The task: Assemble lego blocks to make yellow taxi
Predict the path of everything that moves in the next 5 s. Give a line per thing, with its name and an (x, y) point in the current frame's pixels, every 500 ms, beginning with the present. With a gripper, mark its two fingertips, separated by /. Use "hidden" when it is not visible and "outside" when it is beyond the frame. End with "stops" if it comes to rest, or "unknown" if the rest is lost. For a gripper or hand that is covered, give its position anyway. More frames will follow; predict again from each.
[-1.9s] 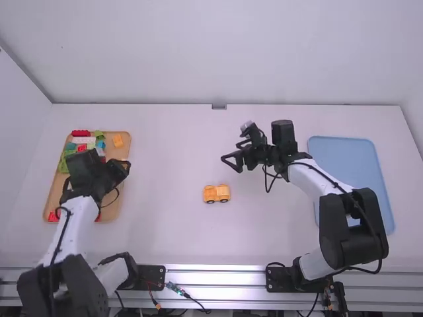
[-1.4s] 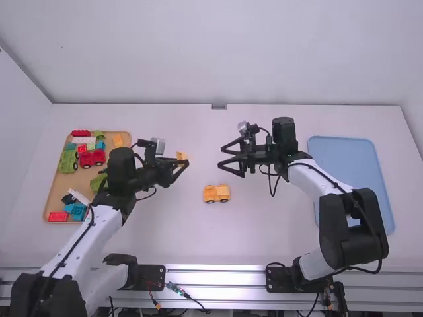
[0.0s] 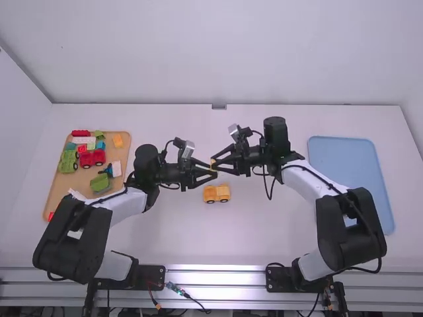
flat yellow block: (213, 165) (213, 165) (216, 167) (206, 176) (182, 189) hidden hidden hidden (190, 196) stops
robot's left gripper: (216, 169)/(216, 174) (213, 162)/(218, 176) (195, 177)/(209, 181) (141, 167)/(164, 159) (110, 170)/(129, 154) (110, 168)/(132, 161) (103, 175)/(127, 166) (109, 174)/(131, 164) (110, 173)/(131, 164) (111, 175)/(131, 164) (127, 162)/(147, 165)
robot's right gripper: (213, 167)/(212, 161) (211, 167)/(211, 161) (216, 159)/(219, 156) (200, 170)/(204, 164) (184, 190)/(185, 183) (188, 191)/(189, 184) (185, 196)/(185, 189) (184, 196)/(185, 190) (184, 204)/(185, 187) (181, 200)/(184, 175) (205, 169)/(212, 144)

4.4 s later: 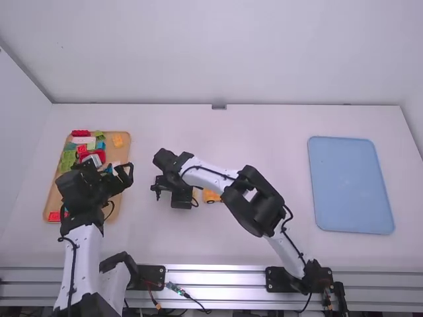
robot's left gripper: (111, 175)/(131, 164) (122, 164)/(143, 164) (165, 168)/(179, 187) (180, 170)/(188, 196) (184, 174)/(187, 202) (190, 178)/(192, 204) (191, 182)/(192, 204) (192, 187)/(193, 205) (194, 187)/(195, 203) (194, 191)/(194, 198) (194, 189)/(195, 196)
robot's right gripper: (182, 206)/(183, 181) (197, 169)/(204, 143) (219, 176)/(228, 153) (226, 177)/(235, 154) (226, 198)/(229, 172) (222, 205)/(223, 180) stops

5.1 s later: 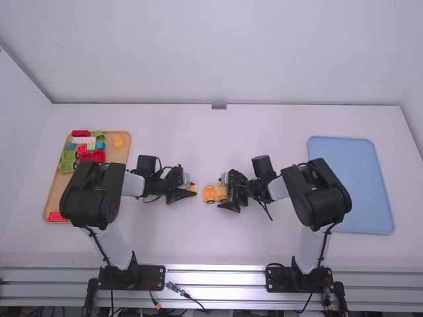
flat yellow block: (192, 189) (194, 189) (208, 190) stops
robot's left gripper: (195, 186)/(196, 192) (198, 185)/(199, 192) (211, 186)/(212, 192) (214, 189)/(214, 195) (215, 186)/(215, 193) (215, 185)/(215, 192) (214, 186)/(215, 193) (214, 186)/(215, 197) (212, 178)/(213, 184) (210, 188)/(210, 188) (212, 191)/(212, 191)

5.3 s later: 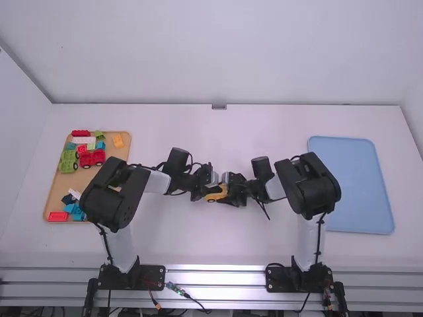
robot's left gripper: (222, 191)/(222, 191) (221, 190)/(221, 190) (216, 189)/(216, 189) (210, 192)/(210, 192) (211, 190)/(211, 190) (212, 189)/(212, 189) (196, 159)/(206, 174) (184, 154)/(201, 171) (157, 157)/(179, 161) (137, 165)/(162, 163) (102, 137)/(130, 129)
robot's right gripper: (217, 199)/(217, 186) (217, 199)/(218, 185) (216, 199)/(217, 186) (216, 200)/(216, 186) (216, 199)/(217, 186) (217, 199)/(218, 185) (216, 202)/(217, 184) (217, 202)/(220, 179) (230, 200)/(239, 179) (237, 199)/(247, 177) (238, 196)/(248, 174)

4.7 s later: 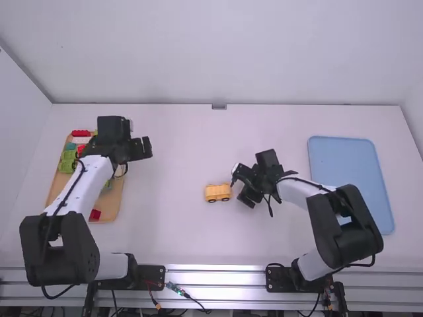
yellow studded brick: hidden hidden (118, 141) (118, 141) hidden hidden hidden hidden hidden (132, 126) (183, 164)
robot's left gripper: (123, 151)/(150, 146) (95, 130)/(122, 122) (106, 133)/(128, 127) (111, 138)/(126, 133) (113, 145)/(126, 140) (114, 145)/(125, 141) (112, 143)/(123, 139) (115, 143)/(121, 141) (115, 145)/(121, 142) (128, 132)/(135, 131) (190, 166)/(193, 171)
robot's right gripper: (238, 198)/(248, 175) (238, 196)/(249, 174) (239, 196)/(250, 174) (239, 196)/(250, 174) (239, 196)/(250, 174) (240, 197)/(250, 175) (240, 197)/(250, 175) (240, 198)/(251, 176) (241, 192)/(252, 171) (235, 199)/(238, 175) (225, 201)/(224, 176)

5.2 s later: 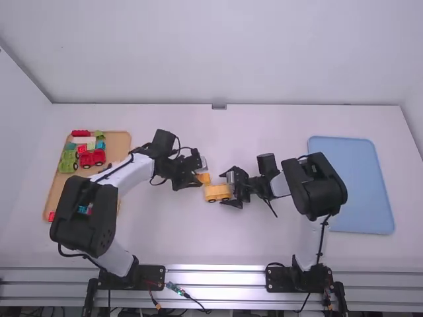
yellow studded brick: (204, 179) (209, 187) (212, 190) (213, 187) (215, 188) (216, 189) (218, 189) (220, 189) stops
robot's left gripper: (199, 177)/(200, 183) (208, 187)/(208, 194) (208, 188)/(209, 194) (210, 185)/(211, 192) (211, 183)/(212, 190) (212, 183)/(213, 190) (215, 186)/(216, 192) (217, 186)/(218, 192) (217, 186)/(217, 192) (218, 185)/(218, 192) (219, 183)/(220, 192)
robot's right gripper: (220, 202)/(220, 177) (218, 203)/(217, 178) (215, 202)/(215, 178) (217, 199)/(217, 181) stops

